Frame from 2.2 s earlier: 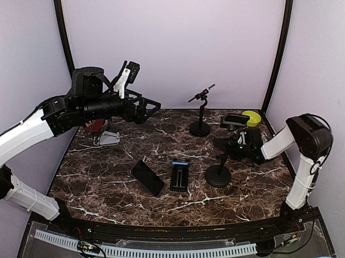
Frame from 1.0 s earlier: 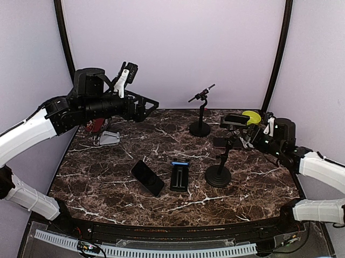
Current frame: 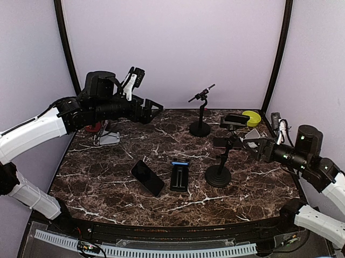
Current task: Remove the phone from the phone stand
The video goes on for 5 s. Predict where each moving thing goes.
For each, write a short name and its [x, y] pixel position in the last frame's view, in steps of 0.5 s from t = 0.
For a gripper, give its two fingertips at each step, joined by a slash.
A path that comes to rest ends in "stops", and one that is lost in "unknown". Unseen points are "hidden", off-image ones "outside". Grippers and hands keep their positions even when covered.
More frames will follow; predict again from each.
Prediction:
black smartphone: [236, 119] [236, 119] [236, 119] [238, 118] [232, 121] [221, 128] [215, 138] [212, 147] stops
black round-base phone stand: [223, 158] [223, 158] [223, 158] [224, 158] [223, 159] [221, 164] [217, 172] [215, 180] stops
robot's left gripper: [144, 102]/[162, 108] [144, 102]/[163, 109] [145, 104]/[163, 111] [144, 104]/[163, 110] [148, 106]/[165, 114] [162, 114]/[168, 133] [180, 126]/[175, 152] [203, 134]/[194, 161] [209, 139]/[196, 167] [210, 147]/[197, 172] [211, 153]/[200, 172]
robot's right gripper: [243, 142]/[255, 141] [228, 146]/[241, 143] [229, 137]/[238, 137] [232, 135]/[236, 135] [229, 138]/[233, 137] [223, 145]/[226, 142] [220, 157]/[221, 152] [218, 167]/[218, 161] stops

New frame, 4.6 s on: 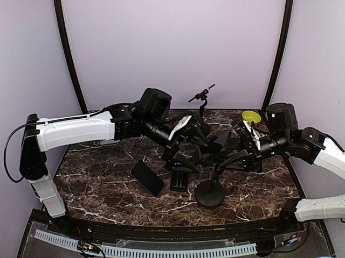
black smartphone: [213, 147] [214, 147] [214, 147] [216, 143] [218, 133] [221, 125] [222, 124] [223, 125] [224, 128] [223, 133] [221, 138]
black round-base phone stand: [213, 180] [213, 180] [212, 182] [212, 179] [215, 168] [217, 160] [218, 158] [218, 158] [218, 159] [218, 161] [216, 165]
robot's left gripper: [211, 148]/[198, 173] [211, 152]/[201, 171] [210, 156]/[203, 175] [211, 150]/[210, 167] [211, 137]/[220, 152] [213, 131]/[226, 143] [215, 130]/[229, 141] [216, 131]/[230, 143] [211, 132]/[222, 156] [196, 124]/[197, 152] [200, 130]/[199, 149]
robot's right gripper: [221, 166]/[219, 159] [221, 166]/[219, 160] [225, 155]/[224, 140] [233, 137]/[239, 121] [242, 110]/[253, 106] [236, 105]/[245, 108] [230, 112]/[236, 114] [230, 114]/[230, 114] [228, 117]/[229, 117] [231, 117]/[232, 117] [225, 123]/[225, 123]

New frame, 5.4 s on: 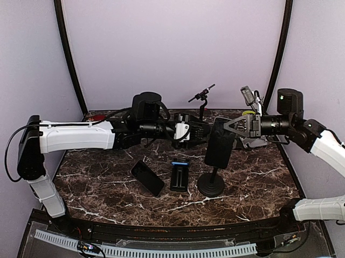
black smartphone: [220, 143] [220, 146] [223, 147] [224, 148] [224, 150] [224, 151] [223, 152] [219, 152] [216, 139] [225, 117] [242, 108]
black round-base phone stand: [215, 169] [213, 173] [213, 174] [214, 174] [215, 174] [215, 174] [215, 175] [213, 178] stops
robot's left gripper: [208, 126]/[206, 142] [213, 137]/[211, 148] [215, 142]/[214, 150] [215, 140]/[214, 148] [214, 141]/[213, 150] [210, 144]/[210, 152] [209, 144]/[208, 152] [210, 144]/[209, 152] stops
robot's right gripper: [224, 126]/[224, 126] [224, 129]/[224, 129] [224, 126]/[223, 126] [223, 133]/[222, 134] [223, 136]/[222, 136] [222, 138]/[221, 138] [222, 138]/[221, 138] [216, 139]/[216, 139] [215, 126]/[215, 125] [226, 100]/[226, 100] [250, 90]/[250, 90]

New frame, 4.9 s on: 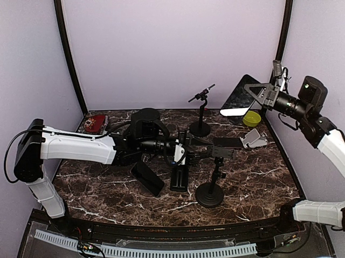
black smartphone: [241, 99] [245, 132] [246, 153] [239, 158] [234, 161] [227, 161] [225, 162] stops
robot's right gripper: [245, 87]/[245, 87] [253, 122]/[253, 123] [253, 146]/[253, 147] [248, 150]/[249, 152] [244, 153]/[245, 156] [237, 145]/[239, 156] [231, 144]/[233, 160] [233, 147]/[239, 166] [233, 150]/[242, 165] [236, 146]/[247, 150] [236, 160]/[242, 154]

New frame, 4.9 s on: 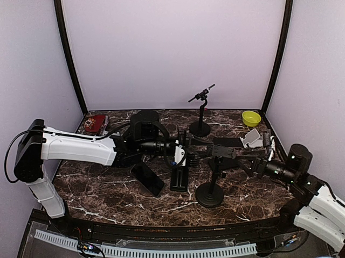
black round-base phone stand: [213, 178] [213, 178] [213, 178] [213, 178] [214, 178] [215, 177] [217, 175] [226, 167] [240, 157] [261, 147] [272, 146]
robot's left gripper: [211, 145]/[210, 153] [212, 145]/[210, 153] [212, 145]/[210, 154] [212, 145]/[210, 154] [212, 145]/[210, 154] [212, 145]/[210, 153] [212, 136]/[207, 166] [208, 134]/[205, 165] [198, 114]/[206, 143] [187, 104]/[202, 127] [175, 101]/[193, 119]
robot's right gripper: [236, 158]/[243, 154] [227, 172]/[231, 161] [222, 170]/[225, 156] [218, 172]/[221, 164] [216, 168]/[218, 164] [216, 167]/[217, 165] [218, 165]/[219, 164] [226, 159]/[227, 158] [244, 143]/[246, 143] [269, 134]/[271, 134] [280, 134]/[282, 134]

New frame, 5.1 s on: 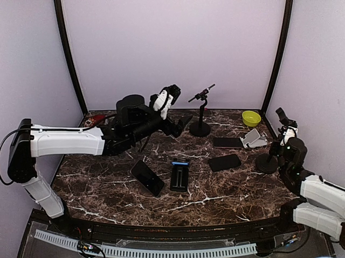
robot's left gripper: [172, 99]/[192, 117] [164, 103]/[184, 118] [158, 108]/[177, 121] [156, 112]/[175, 124] [156, 119]/[175, 132] [161, 130]/[175, 144] [161, 138]/[171, 154] [172, 152]/[175, 171] [179, 160]/[179, 175] [181, 158]/[180, 168] [181, 160]/[181, 163]
robot's right gripper: [280, 135]/[282, 135] [279, 132]/[281, 133] [273, 124]/[285, 128] [270, 123]/[288, 129] [269, 131]/[286, 138] [257, 138]/[271, 143] [237, 147]/[250, 147] [231, 148]/[244, 146] [230, 150]/[241, 146] stops

